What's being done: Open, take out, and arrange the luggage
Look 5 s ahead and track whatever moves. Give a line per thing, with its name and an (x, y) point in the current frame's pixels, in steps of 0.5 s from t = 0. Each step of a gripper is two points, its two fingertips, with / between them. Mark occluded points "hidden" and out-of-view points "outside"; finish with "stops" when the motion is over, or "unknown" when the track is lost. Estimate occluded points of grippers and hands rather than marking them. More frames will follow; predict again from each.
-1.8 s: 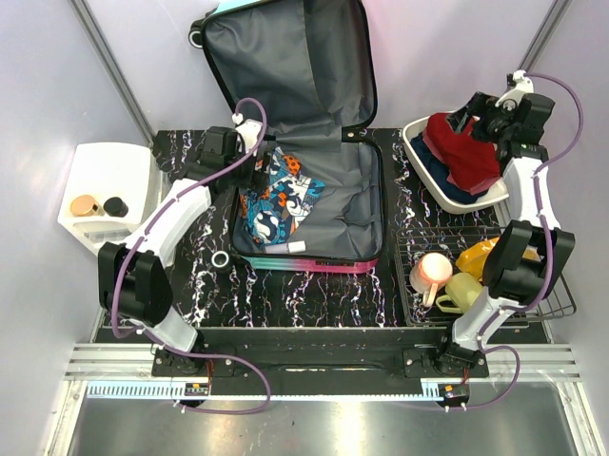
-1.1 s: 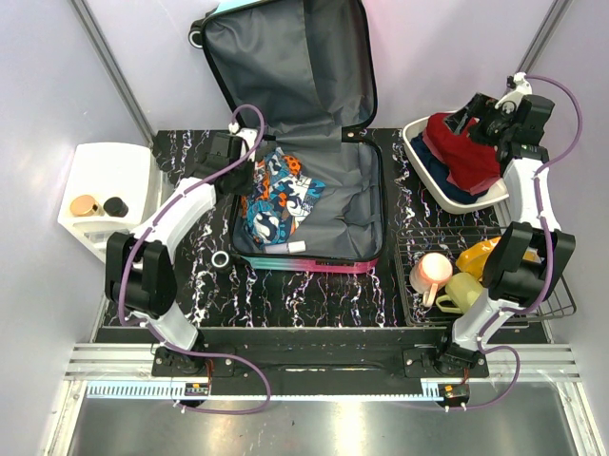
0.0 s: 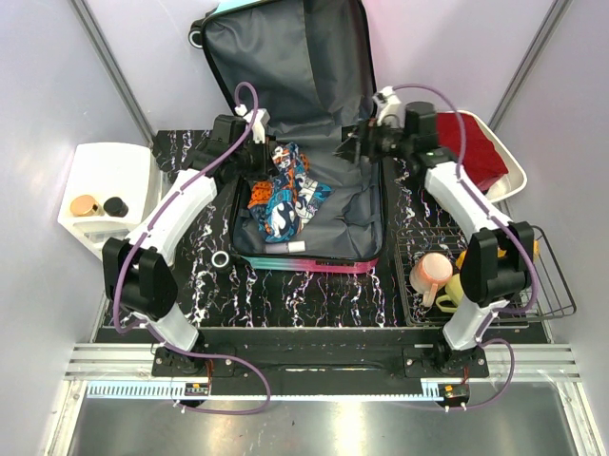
blue and orange patterned garment: (286, 194) (294, 193) (292, 192) (292, 190) (297, 187) (301, 187) (337, 164) (415, 133) (471, 139) (486, 155) (464, 150)
robot's left gripper: (278, 173)/(278, 173) (285, 166)/(285, 166) (282, 167)/(282, 167) (291, 164)/(291, 164) (293, 160)/(293, 160) (293, 156)/(293, 156) (275, 154)/(296, 143) (257, 154)/(280, 146) (257, 156)/(279, 148) (241, 158)/(264, 149) (240, 164)/(263, 160)
robot's right gripper: (333, 153)/(351, 150) (284, 165)/(305, 158) (283, 163)/(311, 155) (284, 188)/(308, 176) (276, 179)/(302, 172) (286, 173)/(306, 170) (323, 155)/(323, 155) (423, 112)/(423, 112) (511, 118)/(511, 118) (499, 131)/(499, 131) (466, 104)/(482, 116)

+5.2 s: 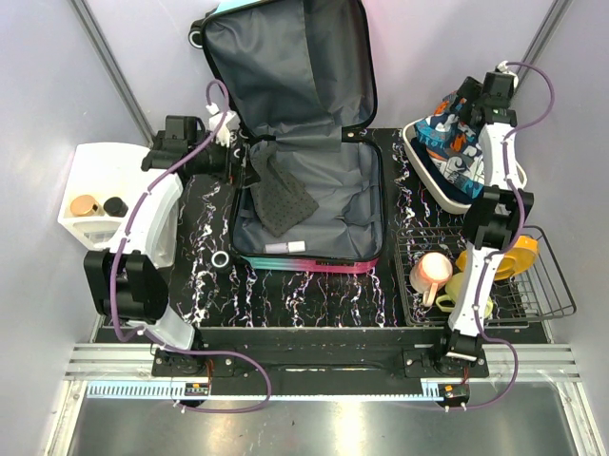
small white bottle: (285, 247) (285, 247) (285, 247) (282, 247) (280, 246) (278, 245) (289, 231) (294, 196) (276, 136) (275, 130) (272, 126)
robot's left gripper: (238, 170)/(260, 179) (292, 210)/(293, 227) (326, 240)/(321, 252) (314, 244)/(307, 260) (291, 229)/(285, 254) (278, 243)/(276, 255) (290, 232)/(290, 240) (295, 196)/(296, 206) (278, 130)/(285, 134) (278, 131)/(285, 132) (275, 127)/(284, 128)
robot's right gripper: (450, 108)/(473, 123) (434, 119)/(460, 119) (429, 127)/(454, 124) (423, 137)/(447, 135) (422, 138)/(445, 136) (422, 138)/(444, 137) (420, 136)/(442, 134) (396, 142)/(414, 133) (314, 155)/(325, 142) (275, 155)/(286, 140) (269, 147)/(271, 143)

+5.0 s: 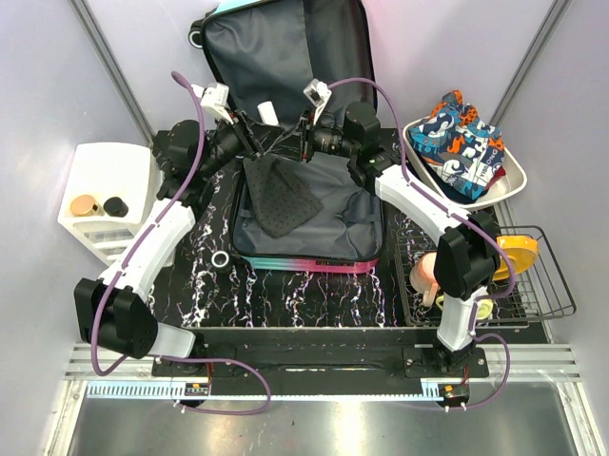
small white bottle: (272, 125) (273, 134) (272, 141) (255, 143) (201, 142) (114, 142) hidden hidden hidden (77, 171) (77, 171)
robot's left gripper: (275, 127)/(284, 128) (260, 129)/(282, 134) (268, 130)/(278, 133) (266, 129)/(272, 129) (202, 123)/(210, 123) (84, 120)/(98, 117) (51, 137)/(67, 134) (55, 149)/(69, 146) (63, 154)/(85, 149) (47, 156)/(89, 144) (82, 149)/(123, 145)
robot's right gripper: (269, 147)/(271, 144) (272, 158)/(276, 152) (270, 167)/(273, 160) (266, 171)/(275, 152) (274, 169)/(287, 148) (289, 163)/(304, 147) (291, 164)/(303, 148) (290, 165)/(301, 149) (290, 167)/(301, 151) (290, 165)/(303, 150) (295, 186)/(309, 176)

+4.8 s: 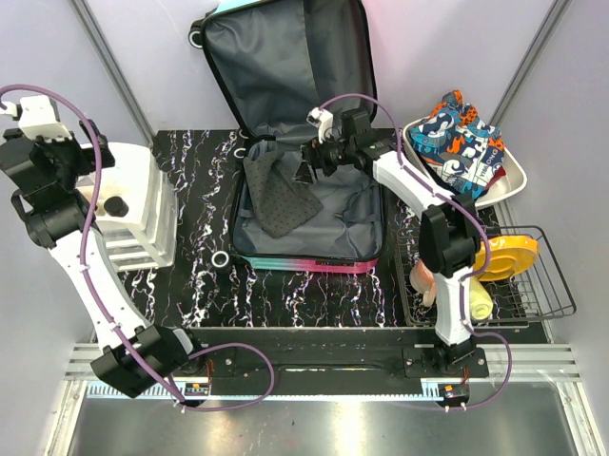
dark grey dotted cloth: (280, 195) (280, 195) (283, 194) (287, 193) (289, 190) (290, 187) (291, 185) (292, 180) (295, 176) (299, 181) (299, 182)
robot's left gripper: (58, 143)/(102, 136) (146, 167)/(179, 171) (188, 177)/(216, 189) (228, 189)/(249, 205) (240, 192)/(261, 205) (251, 183)/(266, 208) (281, 193)/(272, 221) (291, 204)/(285, 216) (296, 186)/(295, 189) stops
robot's right gripper: (294, 179)/(309, 167) (294, 193)/(310, 183) (297, 204)/(305, 199) (317, 209)/(317, 209) (310, 179)/(310, 179) (319, 188)/(319, 188) (319, 188)/(319, 188) (319, 188)/(319, 188) (327, 174)/(344, 166) (324, 182)/(333, 158) (301, 206)/(301, 177)

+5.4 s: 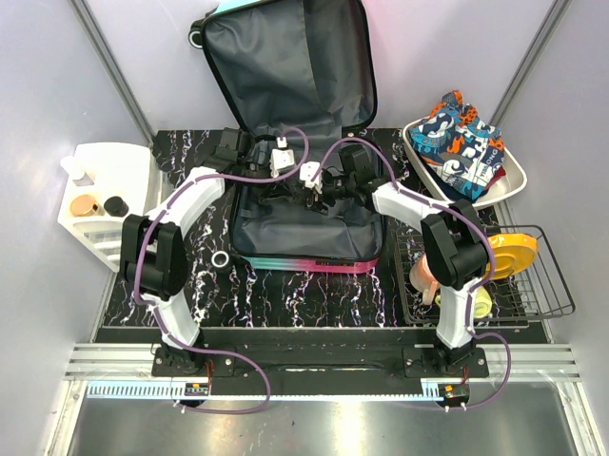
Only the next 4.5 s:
blue and orange patterned garment: (459, 147) (459, 147) (459, 147) (458, 147) (456, 147) (455, 150) (453, 156) stops
dark grey dotted cloth: (299, 182) (306, 170) (406, 127) (441, 136) (469, 150) (478, 153) (467, 146) stops
robot's left gripper: (293, 190)/(293, 193) (278, 159)/(291, 180) (246, 123)/(269, 139) (251, 132)/(273, 140) (248, 136)/(271, 143) (244, 144)/(268, 151) (242, 153)/(267, 161) (241, 156)/(264, 169) (234, 164)/(257, 176) (208, 122)/(236, 130)
robot's right gripper: (302, 208)/(303, 187) (314, 177)/(314, 177) (407, 121)/(407, 121) (517, 117)/(517, 117) (499, 146)/(499, 146) (469, 109)/(477, 119) (450, 98)/(466, 116) (441, 110)/(454, 123) (444, 121)/(458, 135) (460, 96)/(479, 110)

